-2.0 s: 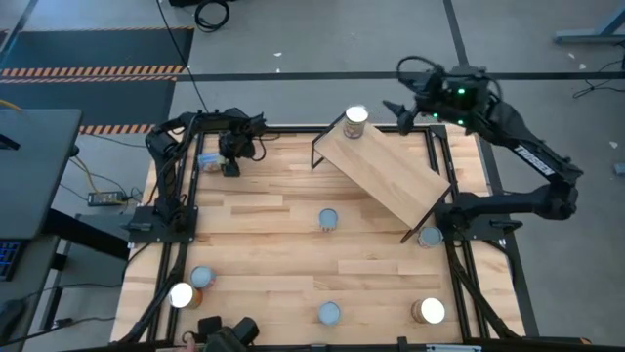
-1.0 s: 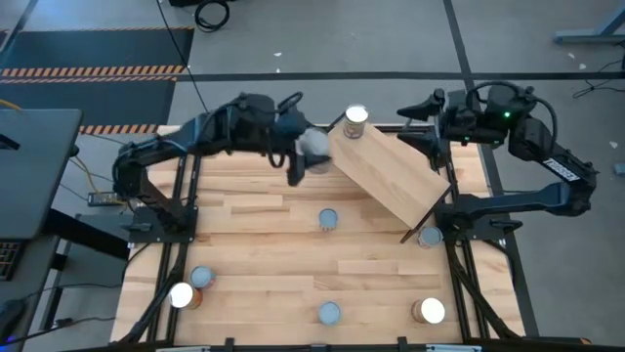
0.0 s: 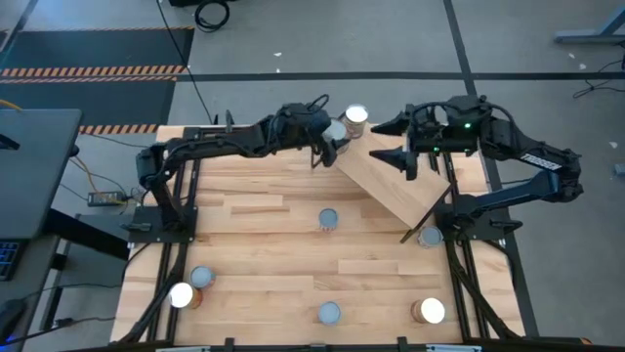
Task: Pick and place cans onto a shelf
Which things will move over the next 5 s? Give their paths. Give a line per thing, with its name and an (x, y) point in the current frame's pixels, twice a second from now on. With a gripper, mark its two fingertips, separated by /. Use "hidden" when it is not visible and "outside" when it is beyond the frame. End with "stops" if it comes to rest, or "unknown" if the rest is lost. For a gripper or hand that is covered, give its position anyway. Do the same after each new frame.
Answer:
robot's left gripper: (340, 123)/(348, 140) (337, 122)/(347, 137) (339, 123)/(350, 139) (337, 124)/(348, 141) (342, 118)/(353, 140) (313, 140)/(322, 157) (326, 155)/(329, 161) (329, 158)/(330, 160) (318, 149)/(318, 150) (322, 143)/(323, 143) (326, 157)/(327, 158)
robot's right gripper: (369, 154)/(370, 131) (352, 151)/(356, 130) (351, 148)/(356, 126) (351, 140)/(358, 119) (351, 129)/(360, 109) (352, 126)/(362, 108) (352, 130)/(361, 111) (351, 150)/(358, 128) (348, 177)/(350, 155) (346, 193)/(347, 170) (353, 205)/(354, 183)

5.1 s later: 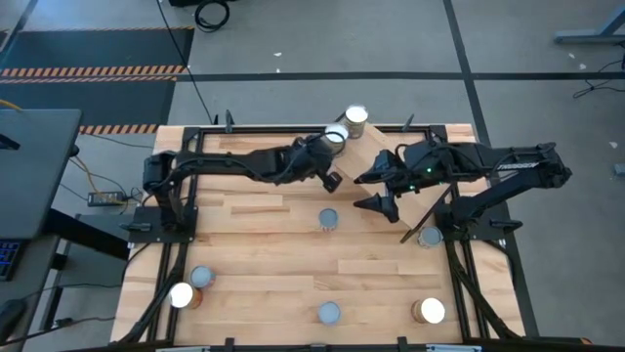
short can with grey lid: (329, 313) (329, 313) (329, 313) (329, 313) (329, 313) (329, 313) (329, 312) (335, 288) (352, 228) (369, 169) (379, 136)
robot's left gripper: (330, 158)/(331, 158) (334, 147)/(335, 147) (337, 152)/(337, 152) (312, 136)/(313, 139) (282, 186)/(284, 200) (262, 219)/(264, 232) (255, 222)/(257, 235) (256, 220)/(259, 232) (268, 188)/(272, 199) (269, 137)/(276, 145) (262, 105)/(271, 112)
robot's right gripper: (354, 206)/(354, 184) (365, 208)/(363, 185) (373, 215)/(371, 193) (351, 204)/(349, 178) (324, 284)/(317, 253) (335, 328)/(320, 300) (335, 328)/(321, 302) (330, 321)/(320, 301) (333, 221)/(334, 200) (369, 141)/(380, 128) (370, 146)/(382, 136)

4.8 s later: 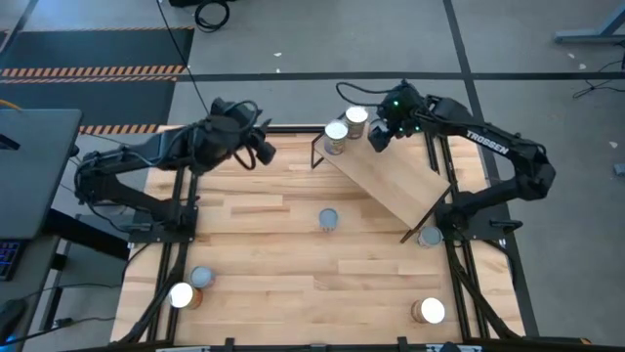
short can with red and white label: (328, 220) (328, 220) (328, 220) (328, 220) (328, 220) (328, 220) (328, 220) (332, 208) (345, 181) (356, 160) (359, 161)
robot's left gripper: (262, 113)/(271, 120) (259, 99)/(268, 106) (260, 92)/(269, 99) (270, 114)/(276, 123) (260, 141)/(264, 151) (260, 147)/(264, 157) (259, 141)/(264, 151) (255, 136)/(260, 146) stops
robot's right gripper: (370, 137)/(382, 127) (371, 146)/(384, 135) (367, 139)/(381, 126) (344, 152)/(355, 133) (326, 225)/(331, 202) (324, 231)/(325, 207) (328, 235)/(327, 214) (328, 215)/(332, 197) (351, 162)/(364, 149) (352, 166)/(369, 152) (368, 148)/(385, 135)

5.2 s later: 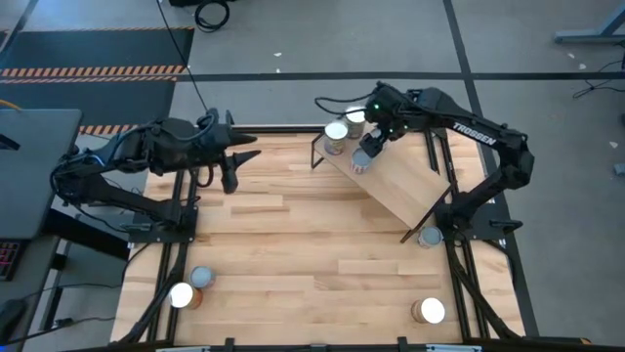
robot's left gripper: (257, 139)/(260, 150) (255, 146)/(258, 157) (250, 157)/(252, 169) (248, 158)/(250, 170) (248, 170)/(250, 182) (248, 176)/(250, 188) (256, 185)/(257, 195) (267, 196)/(270, 207) (269, 197)/(272, 210) (262, 191)/(266, 203) (233, 155)/(237, 168)
robot's right gripper: (366, 145)/(382, 130) (364, 155)/(378, 139) (362, 156)/(376, 142) (361, 156)/(375, 141) (361, 151)/(376, 137) (380, 240)/(387, 217) (417, 327)/(407, 298) (443, 343)/(427, 310) (441, 330)/(425, 301) (434, 319)/(422, 297) (366, 212)/(376, 193)

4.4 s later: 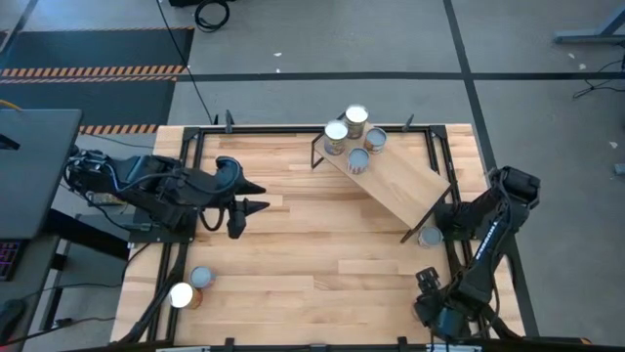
tall can with orange label: hidden hidden (388, 156) (400, 161) (402, 155) (400, 154) (400, 154) hidden (400, 154) stops
robot's left gripper: (265, 191)/(269, 204) (241, 160)/(245, 173) (233, 159)/(236, 172) (239, 161)/(242, 175) (226, 162)/(223, 178) (210, 174)/(201, 191) (211, 193)/(206, 206) (185, 238)/(191, 254) (166, 275)/(164, 298) (165, 281)/(162, 305) (170, 287)/(164, 311)
robot's right gripper: (439, 321)/(426, 297) (366, 245)/(369, 223) (372, 164)/(391, 158) (391, 162)/(411, 163) (392, 156)/(414, 156) (390, 153)/(414, 153) (388, 138)/(410, 138) (356, 174)/(371, 158) (352, 237)/(359, 213) (350, 241)/(356, 218) (348, 241)/(355, 219)

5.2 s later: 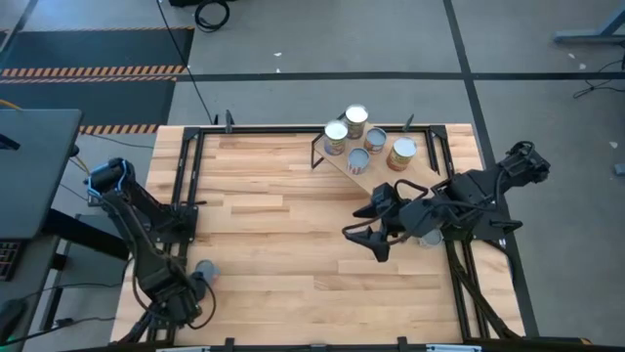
tall can with orange label: hidden hidden hidden (236, 271) (274, 260) (277, 257) (278, 257) (278, 256) (292, 248) (309, 237) (327, 227)
short can with grey lid: (206, 271) (208, 268) (210, 266) (219, 257) hidden (221, 255) stops
robot's left gripper: (170, 288)/(165, 312) (167, 277)/(164, 301) (184, 271)/(181, 294) (232, 260)/(229, 283) (265, 246)/(264, 268) (230, 220)/(236, 242) (223, 198)/(232, 217) (223, 195)/(230, 215) (232, 179)/(240, 200) (234, 181)/(245, 197) (238, 176)/(250, 190)
robot's right gripper: (346, 237)/(354, 216) (342, 227)/(350, 206) (341, 225)/(349, 205) (339, 227)/(346, 206) (329, 253)/(328, 226) (287, 271)/(283, 242) (269, 274)/(263, 246) (278, 271)/(270, 245) (280, 270)/(270, 245) (273, 272)/(265, 250) (303, 257)/(299, 233)

